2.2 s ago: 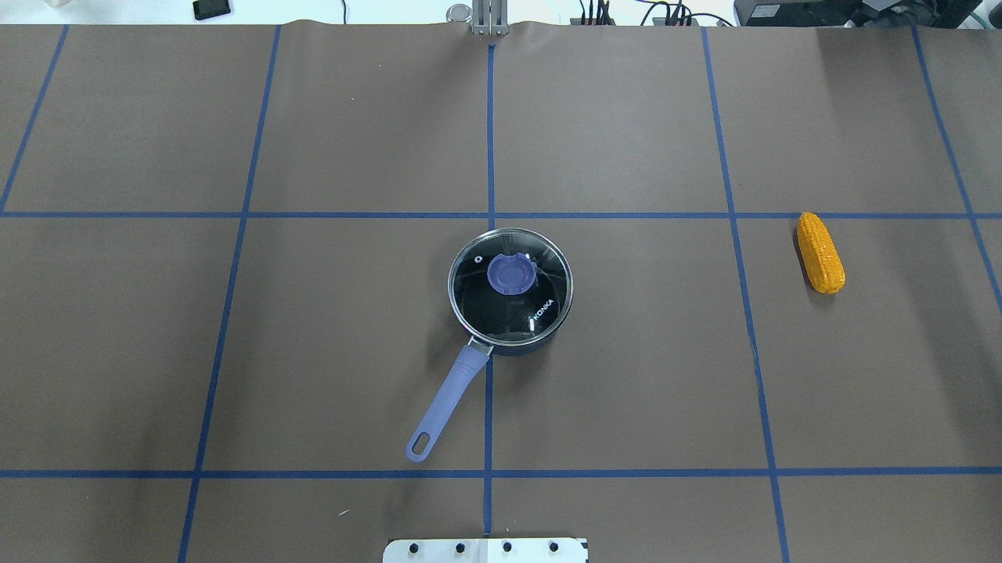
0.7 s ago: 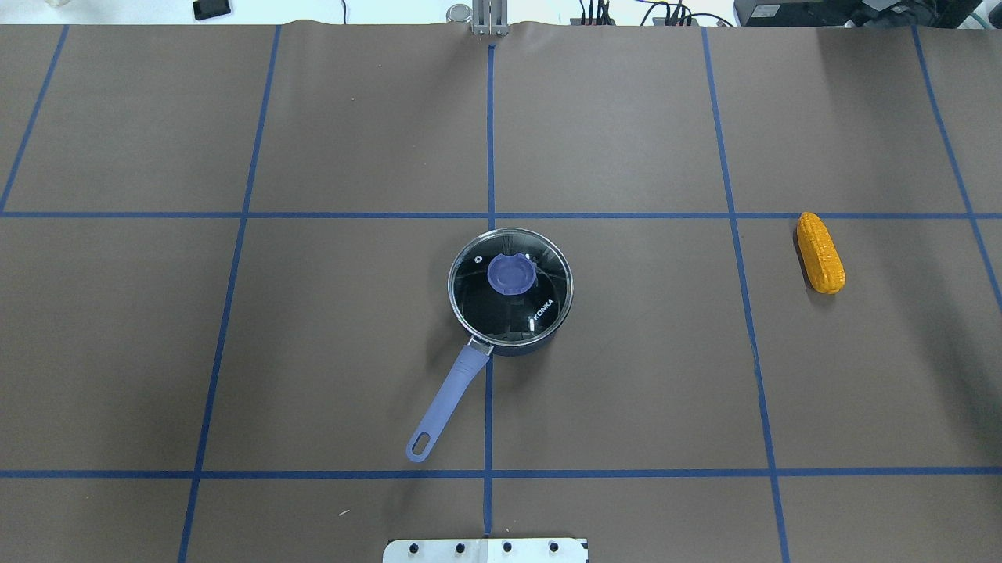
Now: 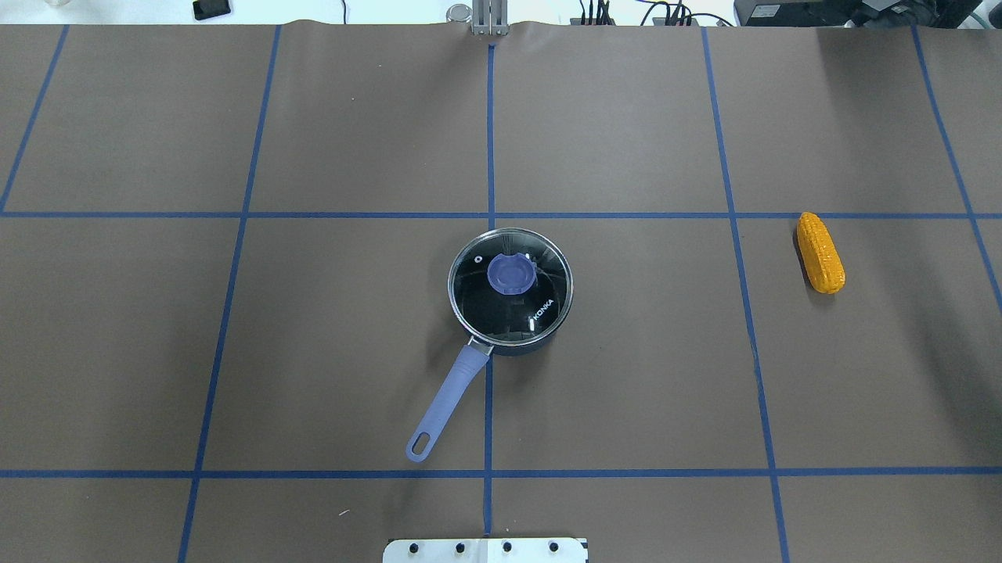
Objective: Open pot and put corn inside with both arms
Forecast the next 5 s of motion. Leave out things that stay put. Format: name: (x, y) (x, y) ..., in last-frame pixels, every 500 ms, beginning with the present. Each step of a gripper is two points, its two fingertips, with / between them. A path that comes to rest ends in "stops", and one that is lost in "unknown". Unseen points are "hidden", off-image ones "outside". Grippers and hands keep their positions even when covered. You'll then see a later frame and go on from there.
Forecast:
glass lid with blue knob: (510, 286) (510, 286) (510, 286) (510, 286) (510, 286) (510, 286) (510, 286) (512, 286) (515, 286) (505, 285) (433, 287)
robot's left gripper: outside outside/(42, 133) (226, 189)/(294, 194) (368, 230)/(437, 230) (459, 256)/(526, 252) (476, 265)/(542, 255) (475, 275)/(540, 264) (482, 282)/(545, 272) (494, 280)/(540, 274) (492, 278)/(537, 272) (420, 279)/(470, 278)
robot's right gripper: outside (1000, 148)/outside (996, 152)/outside (994, 153)/outside stops

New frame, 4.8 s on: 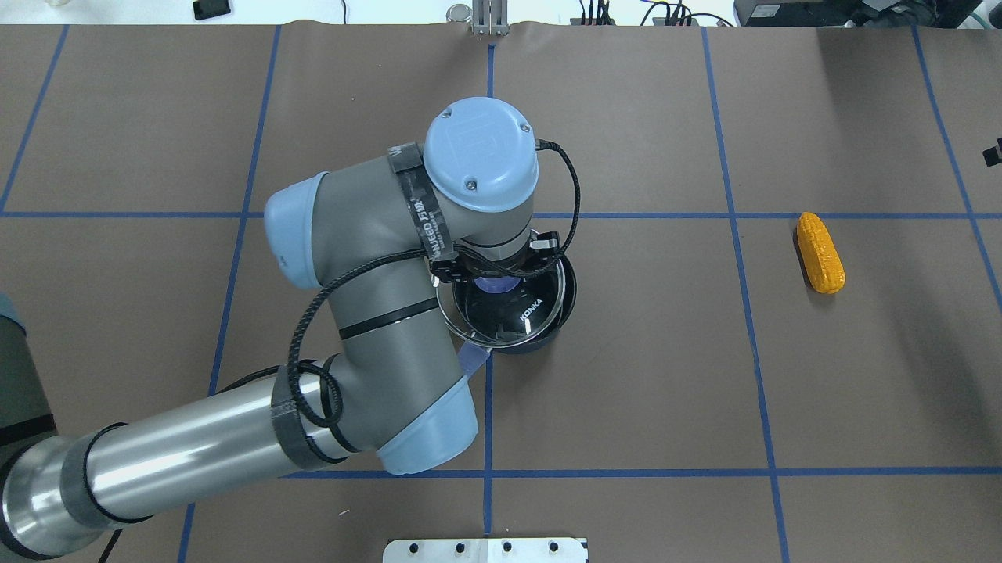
glass lid with blue knob: (499, 285) (360, 289) (245, 310) (143, 339) (118, 354) (122, 363) stops
robot's left gripper: (472, 278)/(520, 273) (337, 276)/(388, 282) (192, 291)/(241, 305) (91, 325)/(134, 344) (82, 348)/(118, 366) (86, 348)/(122, 366) (71, 337)/(122, 362) outside/(36, 290) outside outside outside
robot's right gripper: (989, 159)/outside (987, 160)/outside (986, 162)/outside (987, 165)/outside (986, 165)/outside (985, 164)/outside (979, 166)/outside (974, 166)/outside (967, 169)/outside (913, 183)/(970, 174) (820, 213)/(876, 208)

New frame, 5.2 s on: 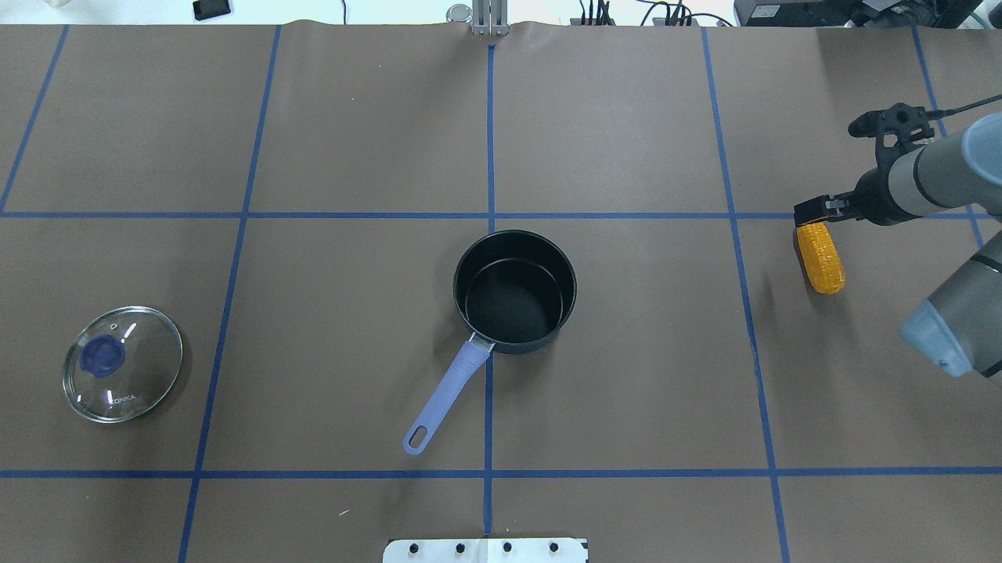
yellow corn cob: (820, 253) (820, 253) (820, 253) (807, 247) (758, 225) (637, 206) (549, 249) (523, 276) (518, 294) stops
robot's right gripper: (800, 220)/(855, 214) (794, 231)/(846, 224) (801, 248)/(840, 243) (794, 250)/(815, 247) (744, 214)/(766, 211) (626, 194)/(650, 196) (528, 238)/(554, 244) (511, 272)/(535, 278) (503, 276)/(547, 286) (509, 244)/(570, 255) (612, 185)/(675, 187)

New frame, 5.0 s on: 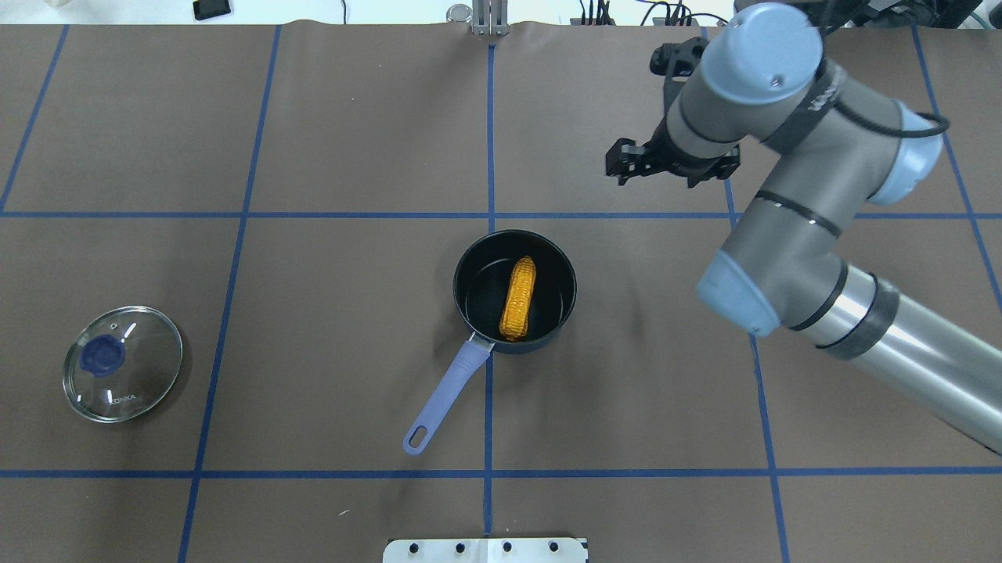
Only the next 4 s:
robot's right gripper: (622, 181)/(685, 183) (801, 133)/(865, 123) (981, 173)/outside outside outside stops

